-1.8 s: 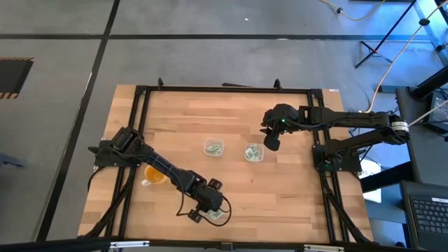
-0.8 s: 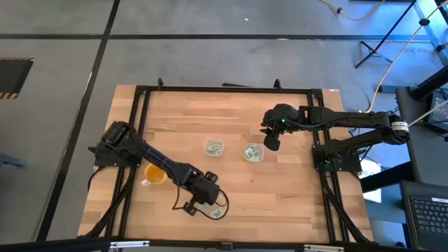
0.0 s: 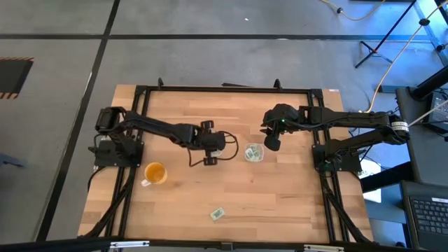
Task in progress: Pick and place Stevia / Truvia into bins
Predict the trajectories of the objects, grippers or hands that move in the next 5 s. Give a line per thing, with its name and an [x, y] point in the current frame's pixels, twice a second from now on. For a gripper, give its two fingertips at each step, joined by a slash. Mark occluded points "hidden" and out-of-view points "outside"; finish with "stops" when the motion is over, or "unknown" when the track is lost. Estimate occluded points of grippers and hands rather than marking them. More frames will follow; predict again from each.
green and white sweetener packet: [217, 213] [217, 213] [217, 213] [217, 213] [217, 213] [217, 213] [217, 213] [217, 213] [211, 207] hidden [217, 148]
robot's left gripper: [217, 143]/[217, 144] [215, 141]/[215, 142] [215, 140]/[215, 144] [220, 150]/[220, 155] [224, 186]/[222, 192] [227, 206]/[225, 211] [223, 206]/[220, 211] [221, 208]/[220, 210] [216, 198]/[216, 198] [218, 147]/[218, 147] [212, 142]/[212, 142]
robot's right gripper: [261, 131]/[262, 126] [261, 132]/[263, 127] [261, 129]/[262, 124] [272, 132]/[273, 127] [274, 134]/[275, 129] stops

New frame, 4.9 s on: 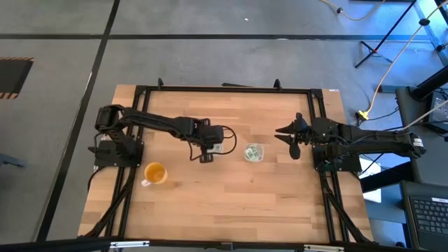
robot's left gripper: [212, 144]/[212, 144] [213, 141]/[213, 141] [214, 144]/[214, 146] [213, 138]/[213, 144] [204, 127]/[204, 134] [184, 115]/[185, 121] [165, 115]/[165, 121] [169, 116]/[170, 122] [174, 120]/[175, 125] stops
robot's right gripper: [275, 136]/[276, 131] [275, 136]/[276, 131] [275, 136]/[276, 131] [275, 136]/[276, 131] [276, 130]/[277, 125] [285, 123]/[286, 118] [289, 123]/[291, 118] [288, 124]/[289, 120] [284, 126]/[286, 121] stops

